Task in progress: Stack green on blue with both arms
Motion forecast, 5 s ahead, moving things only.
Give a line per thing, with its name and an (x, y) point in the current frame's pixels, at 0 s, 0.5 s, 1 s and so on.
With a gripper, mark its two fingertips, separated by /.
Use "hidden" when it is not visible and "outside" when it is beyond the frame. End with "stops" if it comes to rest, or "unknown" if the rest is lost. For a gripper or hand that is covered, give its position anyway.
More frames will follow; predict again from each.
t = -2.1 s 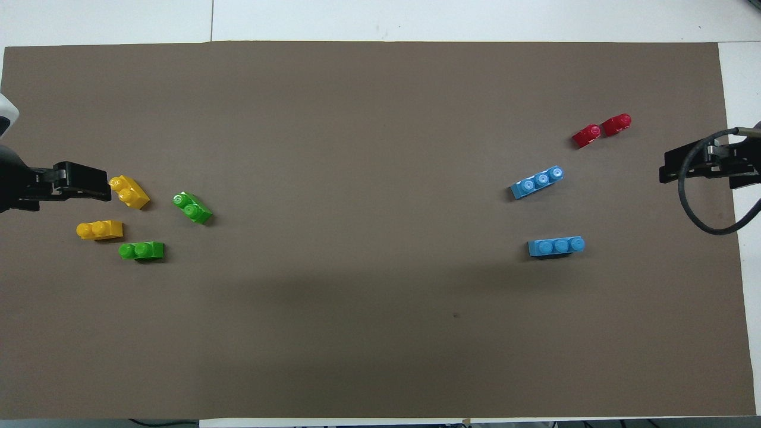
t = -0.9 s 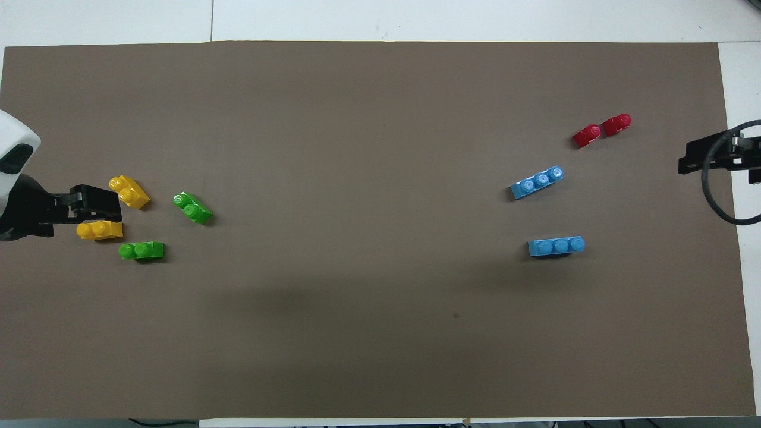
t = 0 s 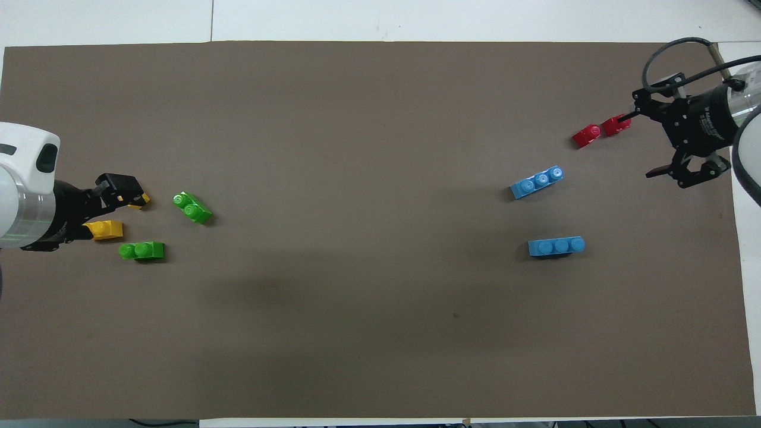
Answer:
green toy brick: (193, 208) (193, 208) (193, 208) (193, 208) (193, 208) (193, 208) (193, 208) (193, 208) (192, 207) (192, 199) (212, 182)
long blue toy brick: (536, 182) (536, 182) (536, 182) (536, 182) (536, 182) (536, 182) (527, 180) (491, 175) (425, 177) (398, 185) (397, 185)
robot's left gripper: (137, 198)/(89, 230) (154, 178)/(119, 215) (168, 172)/(138, 209) (178, 170)/(153, 207) (186, 172)/(162, 209) (193, 183)/(170, 218) (198, 190)/(176, 225) (196, 183)/(174, 219) (193, 194)/(184, 209) (190, 187)/(182, 200) (211, 167)/(205, 182)
robot's right gripper: (647, 171)/(622, 120) (608, 167)/(595, 118) (590, 174)/(574, 130) (575, 176)/(558, 135) (559, 182)/(542, 143) (556, 190)/(539, 153) (542, 181)/(536, 168) (499, 178)/(494, 163) (431, 182)/(428, 167) (406, 193)/(406, 178) (404, 193)/(405, 178)

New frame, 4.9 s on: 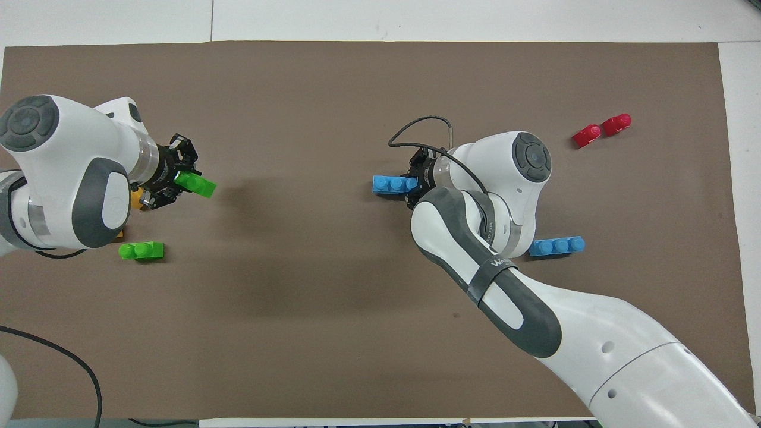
green toy brick: (195, 183) (253, 181) (319, 199) hidden hidden hidden hidden hidden hidden hidden hidden
robot's left gripper: (195, 171)/(188, 186) (250, 170)/(247, 187) (314, 189)/(314, 207) (350, 182)/(350, 200) (374, 181)/(374, 197) (379, 171)/(379, 188) (380, 173)/(380, 189) (380, 172)/(380, 187) (381, 171)/(381, 187) (381, 172)/(381, 187) (372, 167)/(371, 200)

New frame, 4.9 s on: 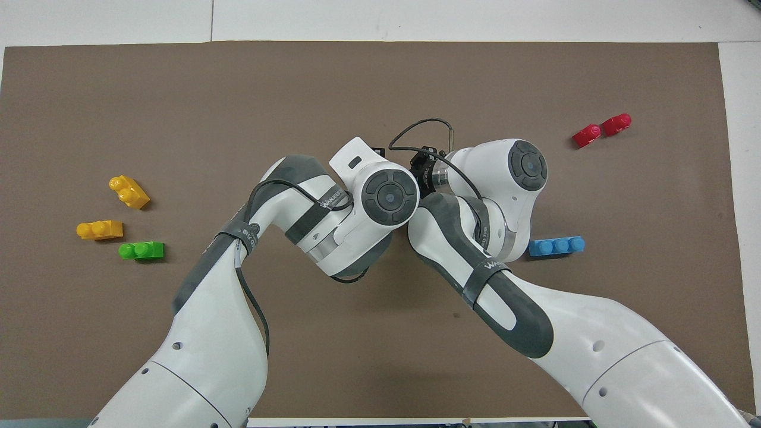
robot's left gripper: (373, 169)/(372, 196) (371, 158)/(370, 201) (344, 134)/(346, 181) (285, 114)/(283, 166) (185, 111)/(161, 160) (92, 149)/(36, 178) (79, 180)/(14, 196) (71, 198)/(1, 209) (76, 203)/(6, 213) stops
robot's right gripper: (404, 192)/(405, 177) (404, 192)/(405, 177) (400, 203)/(402, 170) (403, 203)/(406, 166) (420, 201)/(424, 165) (446, 199)/(448, 163) (490, 190)/(484, 148) (569, 183)/(537, 143) (658, 197)/(598, 182) (703, 212)/(639, 210) (714, 190)/(649, 187)

